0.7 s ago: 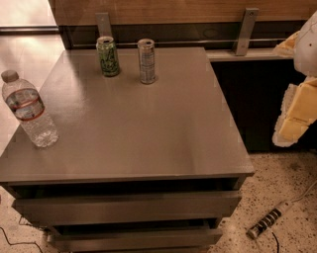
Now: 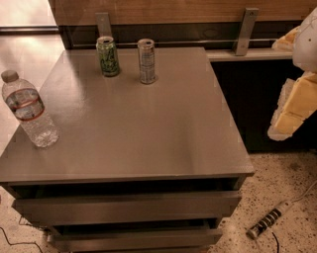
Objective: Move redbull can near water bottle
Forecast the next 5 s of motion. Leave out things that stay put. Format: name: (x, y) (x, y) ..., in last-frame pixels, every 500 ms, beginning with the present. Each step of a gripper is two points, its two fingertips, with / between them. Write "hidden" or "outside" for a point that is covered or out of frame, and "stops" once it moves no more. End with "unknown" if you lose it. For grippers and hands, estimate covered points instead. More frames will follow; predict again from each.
robot gripper: (276, 135)/(274, 46) (253, 103)/(272, 32) (230, 70)/(271, 17) (220, 59)/(261, 11) (203, 60)/(242, 18) (179, 62)/(215, 26) (158, 65)/(190, 33) (151, 68)/(182, 37) (144, 71)/(174, 42) (137, 69)/(163, 43) (135, 63)/(151, 49)

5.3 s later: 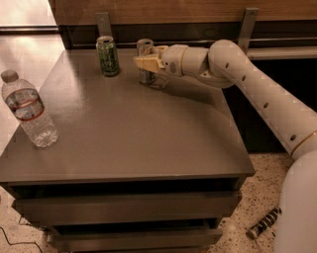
silver Red Bull can: (146, 62) (145, 62) (144, 62) (149, 57) (148, 55) (132, 64) (117, 72) (102, 82) (94, 92) (87, 106) (82, 116)
robot gripper: (136, 61)/(149, 50) (135, 61)/(148, 50) (134, 61)/(147, 49) (138, 56)/(151, 45) (136, 55)/(150, 42) (119, 65)/(134, 49) (103, 75)/(119, 55) (88, 85)/(104, 64) (80, 97)/(96, 75) (75, 111)/(88, 88) (68, 121)/(82, 96)

